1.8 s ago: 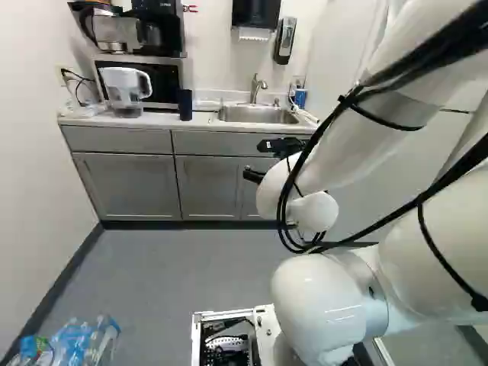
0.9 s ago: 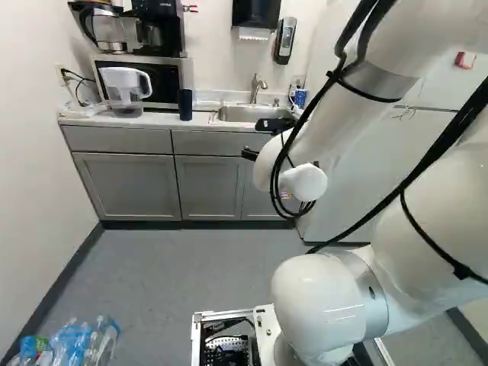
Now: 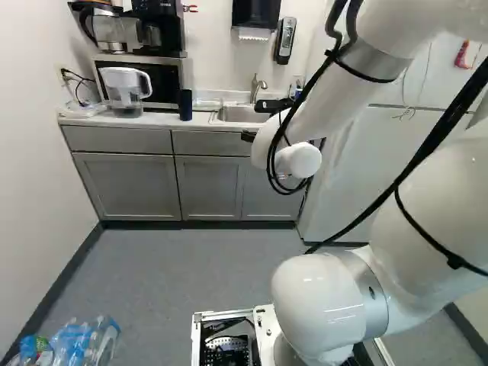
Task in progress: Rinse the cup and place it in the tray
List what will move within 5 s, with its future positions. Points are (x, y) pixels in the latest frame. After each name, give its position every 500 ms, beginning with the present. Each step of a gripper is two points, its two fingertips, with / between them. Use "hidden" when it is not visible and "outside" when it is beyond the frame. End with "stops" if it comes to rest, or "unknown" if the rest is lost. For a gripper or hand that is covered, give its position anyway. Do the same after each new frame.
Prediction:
robot gripper: (244, 135)/(285, 137) (244, 131)/(285, 132) (243, 126)/(285, 128) (244, 122)/(285, 124) (244, 118)/(286, 120) (245, 110)/(287, 112) (246, 101)/(289, 102) (247, 91)/(290, 92) (249, 81)/(292, 82) (251, 71)/(294, 73) (253, 65)/(296, 67)

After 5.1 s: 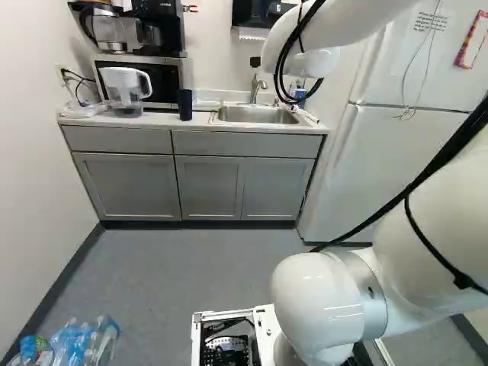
metal faucet handle: (255, 79) (255, 79) (253, 79) (250, 79) (245, 79) (241, 80) (239, 81) (243, 81) (257, 83) (273, 85) (288, 87)

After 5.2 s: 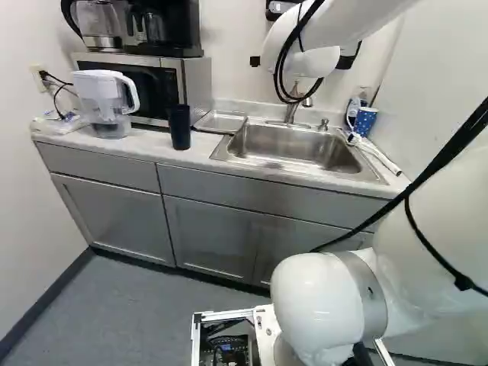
robot gripper: (253, 64)/(296, 66) (253, 64)/(296, 66) (253, 68)/(295, 69) (252, 75)/(294, 76) (252, 82)/(292, 83) (253, 85)/(292, 86) (254, 85)/(292, 86) (255, 84)/(293, 85) (257, 84)/(293, 84) (259, 83)/(295, 84) (262, 84)/(296, 85)

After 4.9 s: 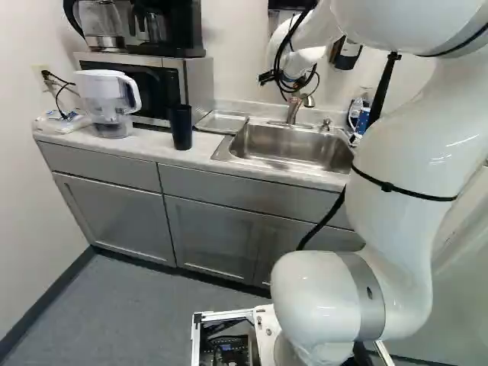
robot gripper: (262, 84)/(296, 85) (264, 85)/(297, 86) (266, 85)/(299, 86) (267, 81)/(299, 82) (267, 76)/(300, 78) (267, 75)/(300, 76) (265, 75)/(298, 76) (261, 75)/(295, 76) (258, 75)/(291, 75) (253, 76)/(288, 77) (252, 85)/(288, 85)

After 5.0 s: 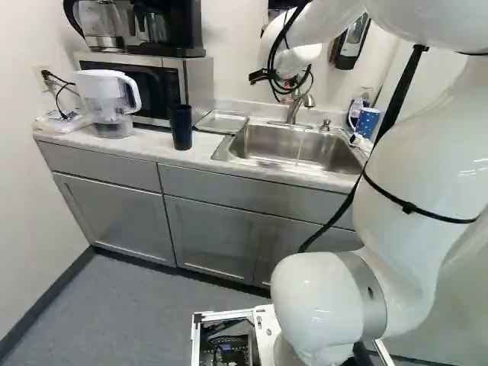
robot gripper: (252, 85)/(288, 85) (252, 92)/(290, 91) (256, 102)/(293, 101) (261, 109)/(299, 109) (269, 115)/(306, 114) (273, 118)/(311, 117) (276, 119)/(314, 119) (277, 120)/(315, 120) (268, 120)/(307, 120) (256, 121)/(294, 120) (243, 122)/(282, 121)

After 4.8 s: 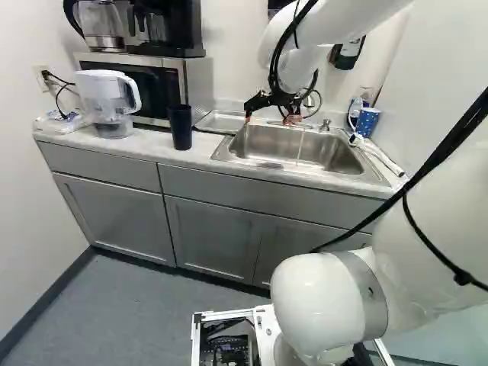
robot gripper: (248, 121)/(287, 120) (235, 123)/(274, 121) (221, 124)/(261, 122) (208, 125)/(248, 123) (194, 126)/(234, 123) (178, 127)/(219, 123) (172, 128)/(213, 124) (170, 130)/(209, 126) (167, 131)/(206, 127) (164, 132)/(203, 129) (161, 133)/(201, 131)

